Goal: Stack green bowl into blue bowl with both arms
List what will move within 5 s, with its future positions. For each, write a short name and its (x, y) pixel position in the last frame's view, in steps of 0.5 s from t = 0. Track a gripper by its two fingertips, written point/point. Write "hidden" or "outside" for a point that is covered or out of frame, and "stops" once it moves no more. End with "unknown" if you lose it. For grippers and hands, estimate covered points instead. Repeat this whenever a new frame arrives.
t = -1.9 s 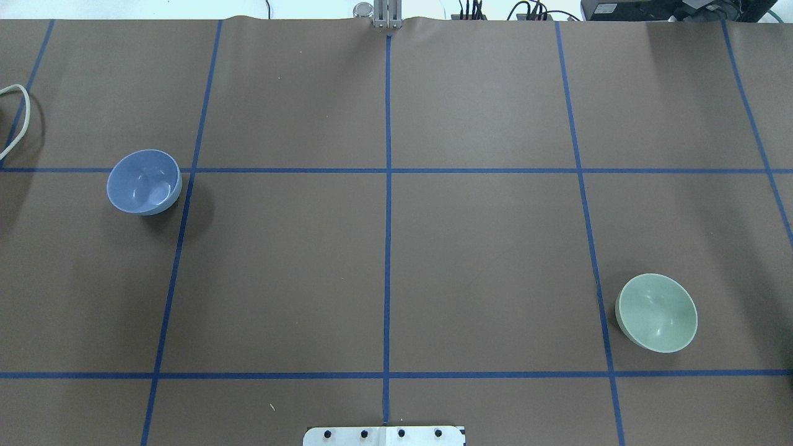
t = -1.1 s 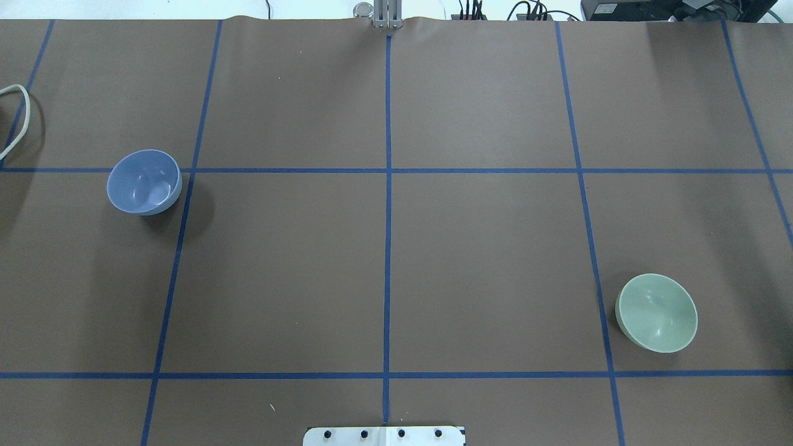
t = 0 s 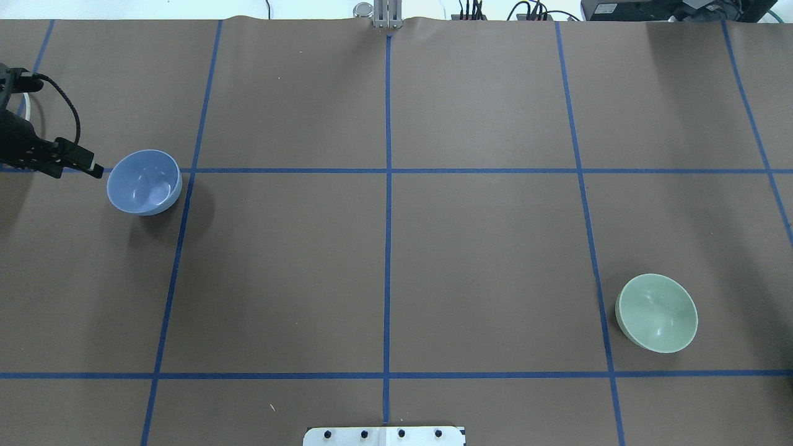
blue bowl: (144, 182) (144, 182) (144, 182) (147, 182) (155, 181) (185, 159) (241, 139) (310, 175) (352, 213) (373, 229) (381, 236)
robot's left gripper: (61, 172)/(99, 173) (80, 169)/(115, 170) (96, 179)/(124, 181) (109, 187)/(131, 188) (120, 188)/(125, 188) (153, 163)/(155, 162) (215, 151)/(216, 150) (276, 186)/(278, 185) (317, 228)/(319, 227) (339, 247)/(341, 246) (347, 249)/(349, 248)
robot's right gripper: outside (788, 180)/outside (781, 183)/outside (776, 185)/outside (772, 188)/outside (767, 191)/outside (765, 193)/outside stops

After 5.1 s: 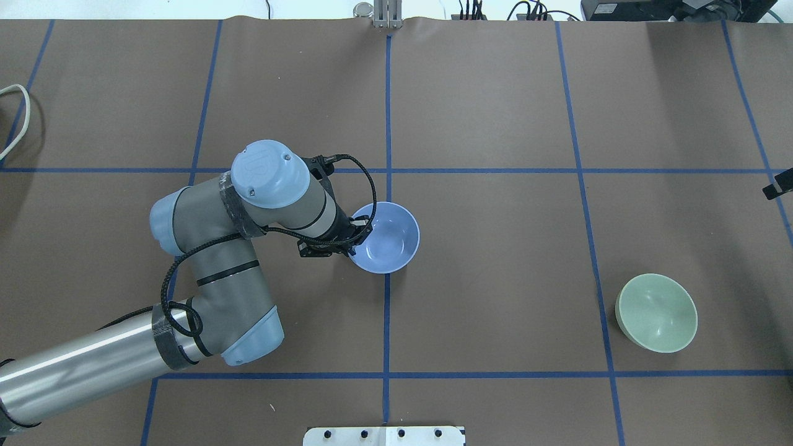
robot's left gripper: (348, 250)/(350, 250) (349, 252)/(354, 250) (322, 232)/(361, 220) (240, 168)/(290, 156) (155, 119)/(204, 115) (130, 123)/(179, 121) (128, 125)/(176, 123) stops
robot's right gripper: (764, 197)/outside (762, 197)/outside (748, 180)/(787, 167) (732, 164)/(763, 140) (689, 207)/(718, 189) (636, 251)/(666, 234) (650, 280)/(677, 258) (662, 294)/(687, 271) (663, 296)/(684, 278) (663, 298)/(674, 288) (660, 300)/(666, 294)

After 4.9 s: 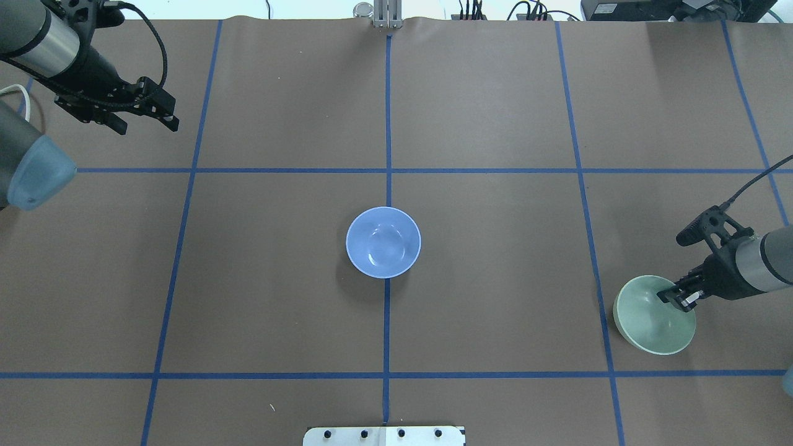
green bowl: (654, 315) (649, 312) (646, 311) (649, 297) (622, 264) (560, 212) (490, 184) (427, 200) (400, 216) (386, 226) (382, 235)
robot's left gripper: (127, 129)/(175, 127) (127, 130)/(175, 127) (128, 130)/(176, 127) (129, 129)/(177, 127) (126, 127)/(174, 125) (111, 115)/(159, 116) (94, 110)/(140, 115) (42, 109)/(89, 116) outside/(42, 116) outside/(32, 119) outside/(32, 120)
robot's right gripper: (661, 300)/(668, 293) (661, 298)/(664, 295) (660, 297)/(662, 295) (660, 283)/(662, 281) (640, 257)/(642, 256) (577, 212)/(579, 211) (517, 190)/(520, 189) (456, 210)/(459, 210) (432, 227)/(435, 226) (423, 233)/(426, 232) (418, 242)/(421, 241)

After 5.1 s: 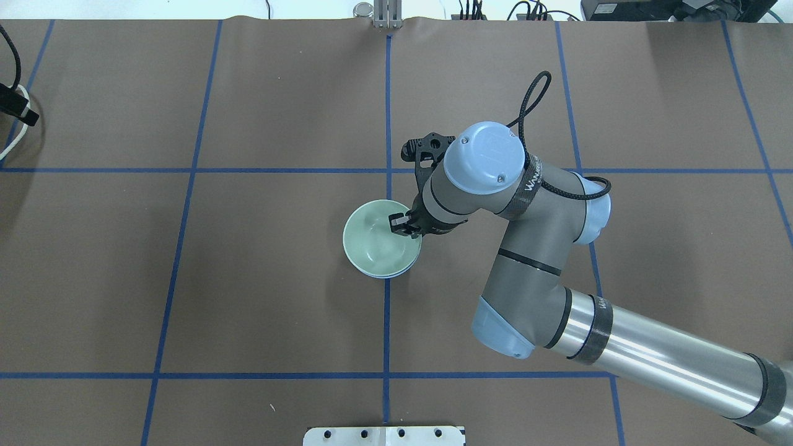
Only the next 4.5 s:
robot's left gripper: outside/(32, 120) outside/(31, 121) outside/(31, 121) outside/(28, 118) outside/(8, 100) outside outside outside outside outside
robot's right gripper: (418, 243)/(421, 243) (417, 244)/(421, 243) (416, 245)/(425, 243) (404, 236)/(440, 229) (412, 204)/(454, 197) (473, 153)/(515, 150) (607, 123)/(655, 117) (752, 128)/outside outside outside

